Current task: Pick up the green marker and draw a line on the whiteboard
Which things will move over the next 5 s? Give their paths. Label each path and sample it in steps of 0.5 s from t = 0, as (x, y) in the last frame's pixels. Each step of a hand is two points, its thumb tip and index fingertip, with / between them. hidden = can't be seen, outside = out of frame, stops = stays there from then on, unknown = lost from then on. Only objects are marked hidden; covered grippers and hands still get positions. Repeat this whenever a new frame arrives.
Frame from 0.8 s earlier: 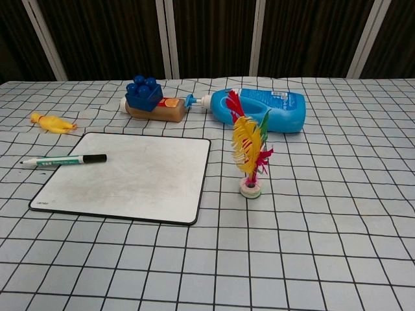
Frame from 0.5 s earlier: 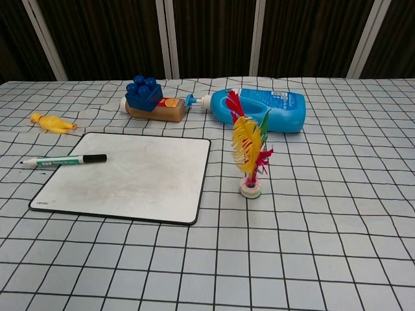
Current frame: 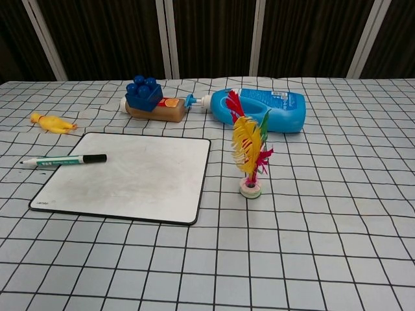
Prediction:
green and white marker with black cap: (64, 160) (64, 160) (64, 160) (67, 159) (67, 159) (92, 129) (120, 104) (149, 115) (161, 126) (162, 130) (153, 132)
robot hand with orange thumb: outside (6, 156)/(14, 131) (65, 159)/(67, 144) (73, 164)/(74, 152) (73, 165)/(73, 153) (96, 134)/(93, 122) (123, 109)/(118, 96) (150, 120)/(146, 108) (163, 131)/(160, 120) (164, 135)/(160, 124) (155, 137)/(152, 126)

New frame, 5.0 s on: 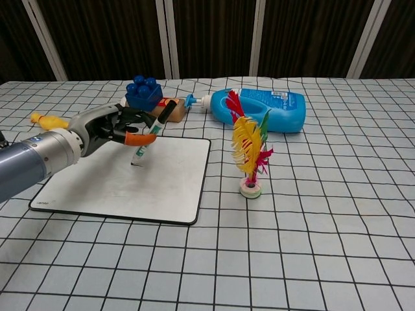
green and white marker with black cap: (153, 132) (131, 109) (145, 119) (158, 130) (161, 132) (160, 135) (149, 136) (121, 123) (75, 111) (55, 156) (55, 168)
robot hand with orange thumb: (155, 137)/(152, 126) (133, 113)/(129, 101) (147, 125)/(143, 112) (160, 136)/(156, 123) (163, 137)/(159, 126) (162, 140)/(158, 128) (150, 140)/(148, 129) (123, 128)/(119, 115) (77, 118)/(74, 103) (48, 153)/(44, 141) (28, 158)/(31, 134)

